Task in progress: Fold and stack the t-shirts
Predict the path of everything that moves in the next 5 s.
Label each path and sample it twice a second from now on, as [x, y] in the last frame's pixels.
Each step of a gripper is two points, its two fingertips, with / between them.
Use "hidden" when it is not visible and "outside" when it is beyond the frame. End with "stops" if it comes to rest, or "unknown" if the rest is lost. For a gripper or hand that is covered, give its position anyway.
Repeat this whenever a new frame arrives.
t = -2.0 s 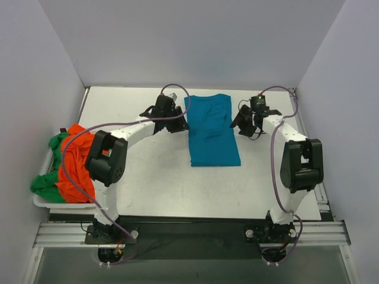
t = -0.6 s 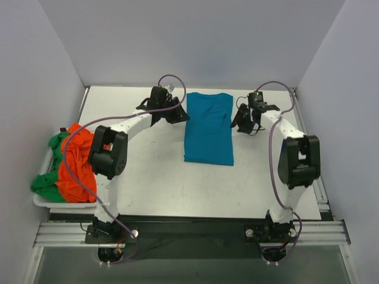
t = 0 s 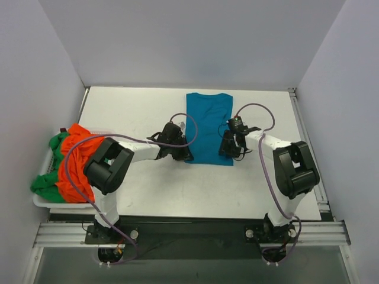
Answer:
teal t-shirt: [209, 129] [201, 145] [200, 152] [199, 158] [199, 158] [199, 158] [202, 157] stops
robot's left gripper: [192, 158]/[193, 158] [188, 177]/[189, 177] [175, 191]/[178, 191] [185, 162]/[186, 162] [194, 157]/[195, 157] [194, 157]/[195, 156] [192, 153]/[194, 152] [175, 150]/[180, 148] [165, 189]/[172, 188] [170, 195]/[178, 193] [173, 193]/[179, 192]
robot's right gripper: [220, 154]/[225, 156] [217, 169]/[222, 170] [218, 185]/[224, 185] [198, 156]/[200, 156] [198, 157]/[199, 157] [205, 155]/[207, 156] [218, 153]/[220, 154] [226, 156]/[230, 158] [226, 196]/[230, 198] stops

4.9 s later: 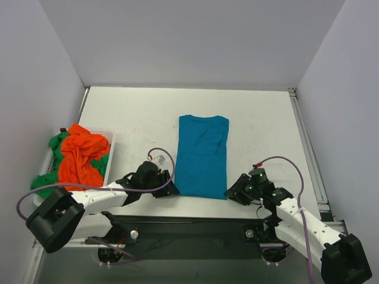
teal t-shirt: [202, 157] [202, 157] [202, 162] [199, 171] [197, 167] [197, 157] [196, 151] [196, 148] stops
robot's left gripper: [173, 193]/[179, 192] [175, 193]/[179, 192] [176, 195]/[176, 195] [173, 209]/[173, 209] [174, 194]/[174, 194] [177, 157]/[177, 157] [178, 131]/[178, 131] [161, 121]/[167, 115] [172, 117]/[179, 114] [170, 130]/[177, 128] [172, 125]/[179, 123]
robot's right gripper: [225, 195]/[228, 197] [223, 195]/[225, 196] [226, 199]/[226, 199] [228, 206]/[228, 206] [225, 190]/[225, 190] [222, 153]/[222, 153] [218, 128]/[218, 128] [214, 120]/[221, 124] [210, 123]/[217, 125] [214, 127]/[220, 129] [214, 125]/[219, 127]

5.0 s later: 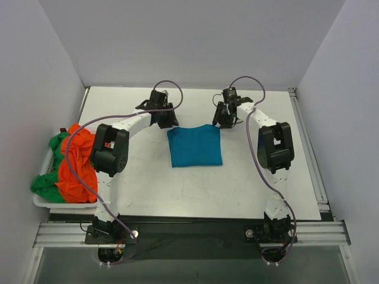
teal t-shirt: [195, 146] [195, 146] [197, 145] [194, 143] [194, 142] [194, 142] [194, 142] [194, 142] [211, 133] [229, 124] [248, 114]
robot's left gripper: [172, 126]/[179, 124] [176, 128]/[179, 127] [175, 124]/[175, 124] [171, 122]/[171, 122] [166, 118]/[171, 116] [174, 140]/[175, 140] [174, 140]/[176, 139] [171, 129]/[173, 128] [165, 142]/[168, 142] [163, 146]/[166, 146] [168, 139]/[171, 139]
robot's right gripper: [214, 125]/[219, 126] [215, 127]/[217, 128] [219, 126]/[219, 126] [217, 120]/[218, 121] [219, 120]/[226, 123] [213, 134]/[221, 136] [210, 137]/[217, 138] [212, 140]/[212, 140] [219, 136]/[219, 136] [245, 115]/[245, 115] [270, 109]/[270, 109]

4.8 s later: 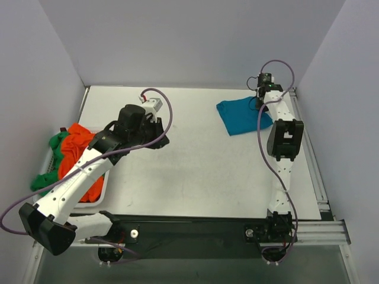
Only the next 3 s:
teal t-shirt: [244, 115] [257, 111] [267, 108] stops
robot's left gripper: [166, 140]/[169, 141] [169, 138]/[172, 138] [172, 138]/[175, 138] [173, 137]/[176, 138] [169, 138]/[173, 138] [157, 147]/[161, 147] [152, 159]/[155, 159]
robot's right gripper: [262, 110]/[263, 110] [279, 105]/[279, 105] [287, 103]/[287, 103] [280, 102]/[293, 106] [262, 104]/[281, 109] [237, 142]/[255, 149] [238, 153]/[256, 158]

